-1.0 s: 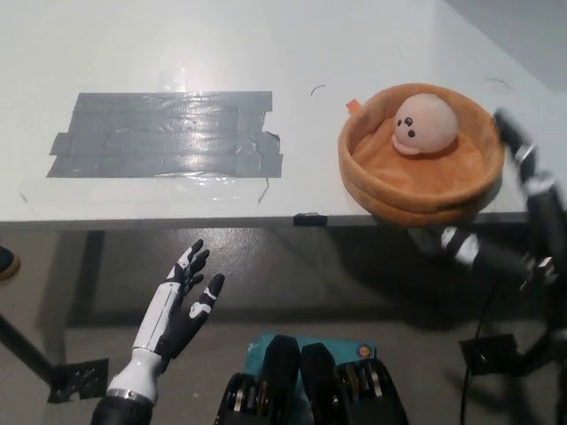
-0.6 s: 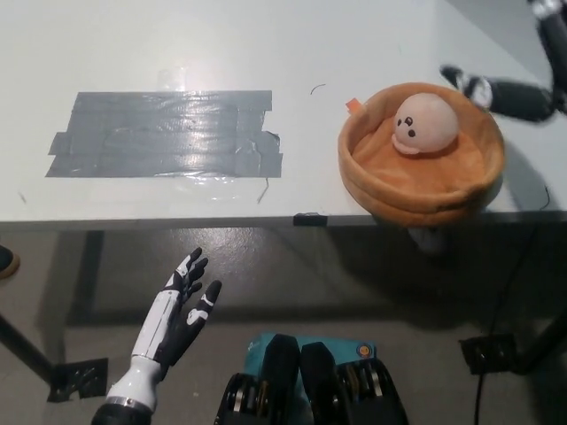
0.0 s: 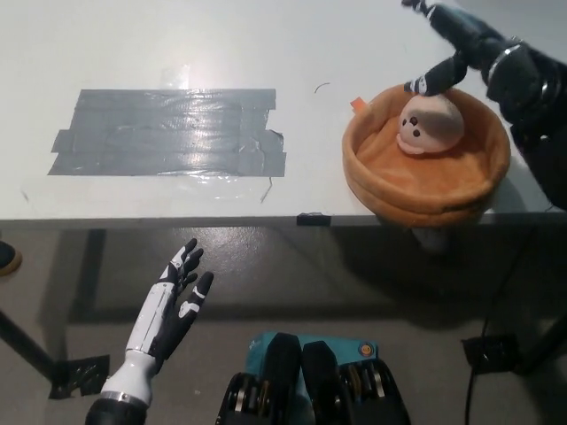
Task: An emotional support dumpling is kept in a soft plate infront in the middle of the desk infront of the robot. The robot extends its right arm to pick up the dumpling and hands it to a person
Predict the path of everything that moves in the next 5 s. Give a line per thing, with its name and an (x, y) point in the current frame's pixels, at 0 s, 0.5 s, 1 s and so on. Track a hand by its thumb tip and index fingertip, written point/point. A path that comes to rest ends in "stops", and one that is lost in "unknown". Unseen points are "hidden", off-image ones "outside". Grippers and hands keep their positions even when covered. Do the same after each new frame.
pink plush dumpling: (426, 124) (426, 124) (426, 124) (426, 124) (424, 123) (419, 113) (412, 83) (412, 34) (430, 2) hidden (271, 21)
left robot hand: (209, 274)/(194, 240) (211, 275)/(192, 240) (206, 274)/(190, 239) (205, 272)/(191, 239) (204, 269)/(192, 235) (203, 259)/(192, 226) (202, 256)/(191, 223) (204, 253)/(192, 220) (214, 240)/(199, 203) (226, 238)/(210, 198) (234, 245)/(218, 206)
right robot hand: (407, 87)/(404, 2) (411, 134)/(399, 58) (420, 145)/(409, 71) (428, 155)/(415, 86) (424, 154)/(414, 89) (419, 136)/(419, 84) (407, 105)/(413, 45) (403, 57)/(419, 12) (411, 5)/(439, 0) outside (260, 33)/(279, 0)
human hand: outside outside outside outside outside outside outside outside (292, 41)/(316, 77) (239, 103)/(272, 164) (230, 138)/(264, 194)

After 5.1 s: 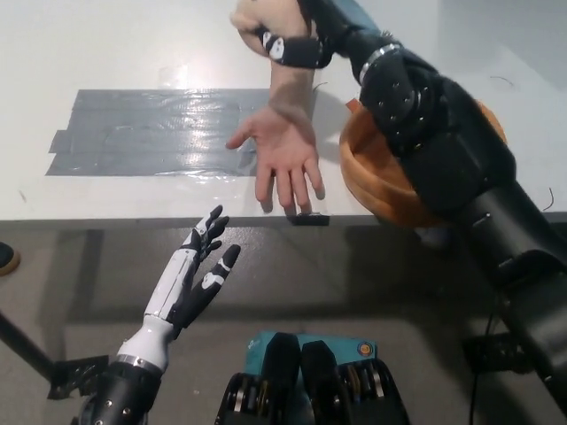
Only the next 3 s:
pink plush dumpling: (271, 21) (280, 61) (278, 126) (286, 120) hidden hidden hidden
left robot hand: (236, 247)/(220, 207) (239, 241)/(221, 200) (240, 243)/(222, 201) (242, 247)/(223, 204) (241, 257)/(221, 213) (238, 259)/(219, 219) (232, 267)/(217, 231)
right robot hand: (260, 33)/(279, 0) (270, 76)/(275, 19) (275, 158)/(273, 91) (267, 139)/(283, 65) (275, 35)/(337, 0) (355, 174)/(395, 35) (382, 300)/(411, 159)
human hand: (229, 145)/(262, 200) (215, 129)/(248, 174) (222, 125)/(249, 167) (257, 94)/(260, 148) outside outside outside

